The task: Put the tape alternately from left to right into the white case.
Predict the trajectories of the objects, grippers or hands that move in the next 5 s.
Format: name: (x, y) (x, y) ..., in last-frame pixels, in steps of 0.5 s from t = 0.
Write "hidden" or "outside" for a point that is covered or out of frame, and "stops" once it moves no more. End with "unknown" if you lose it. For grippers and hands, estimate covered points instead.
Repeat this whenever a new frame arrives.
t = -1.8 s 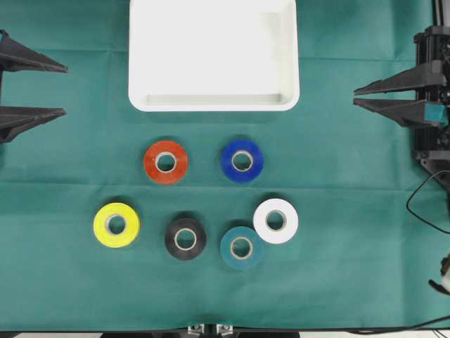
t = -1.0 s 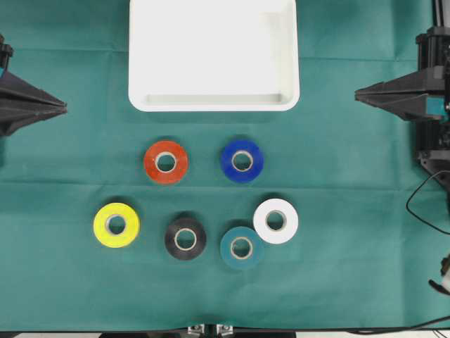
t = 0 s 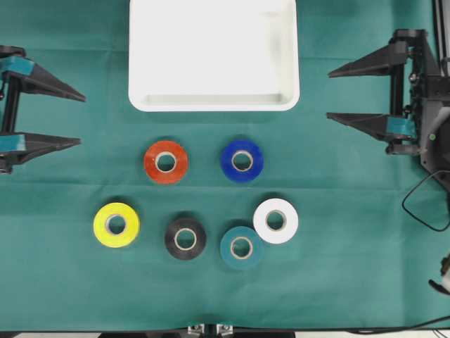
robot's left gripper: (65, 119) (90, 127) (109, 135) (118, 140) stops
robot's right gripper: (346, 98) (321, 101) (298, 108) (282, 116) (278, 122) (273, 148) (266, 159) (257, 169) (251, 174) stops

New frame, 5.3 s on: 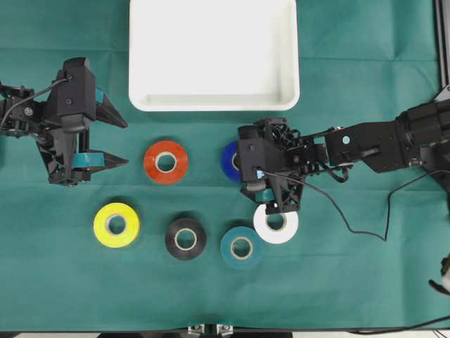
blue tape roll: (242, 161) (240, 158) (240, 154) (222, 106) (194, 77) (178, 66) (176, 70) (176, 77) stops
robot's right gripper: (248, 174) (246, 173) (247, 167) (233, 113) (194, 91) (179, 77) (178, 80) (178, 79) (177, 78) (204, 90) (241, 107)

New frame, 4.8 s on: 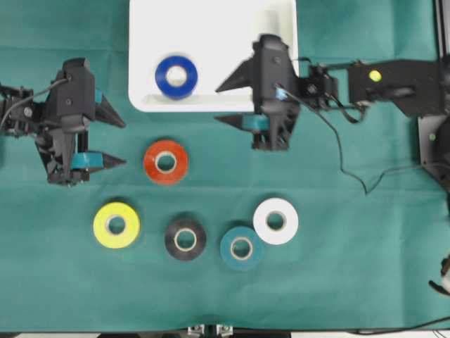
black tape roll: (186, 239) (186, 239) (186, 239) (186, 239) (186, 239) (186, 239) (186, 239) (186, 239) (185, 231) (184, 218) (183, 204)
robot's left gripper: (116, 141) (115, 141) (117, 142) (123, 155) (157, 195) (178, 213) (186, 226) (185, 222) (182, 220) (183, 220) (184, 187)
robot's right gripper: (227, 103) (257, 116) (268, 131) (269, 133) stops

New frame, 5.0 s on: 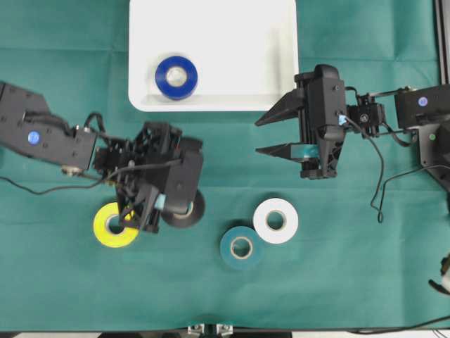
black tape roll: (183, 206) (192, 146) (199, 87) (204, 40) (207, 33) (208, 30) stops
robot's left gripper: (184, 189) (192, 130) (198, 68) (202, 21) (205, 12) (205, 12) (203, 12) (186, 44) (168, 95) (161, 127) (159, 130)

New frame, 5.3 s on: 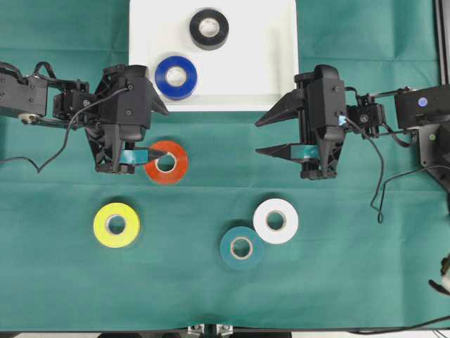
white tape roll: (276, 221) (276, 221) (276, 221) (276, 221) (276, 221) (276, 221) (276, 221) (276, 221) (274, 220) (272, 218) (265, 202)
robot's right gripper: (270, 136) (271, 143) (279, 164) (292, 190) (290, 193) (284, 201) (276, 204) (276, 204) (276, 204) (274, 204) (271, 198)

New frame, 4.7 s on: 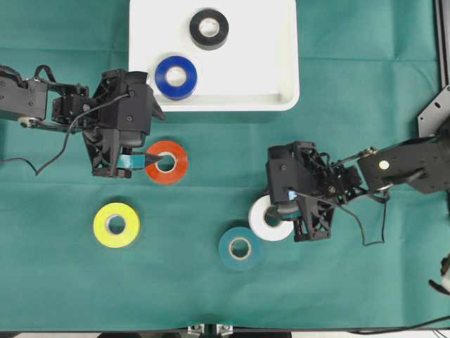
white tape roll: (271, 218) (260, 191) (248, 160) (236, 113) (227, 81) (224, 72) (223, 71) (221, 74) stops
robot's right gripper: (274, 201) (267, 189) (252, 141) (245, 86) (234, 60) (232, 55) (232, 54) (232, 54) (230, 59) (232, 85) (236, 126)

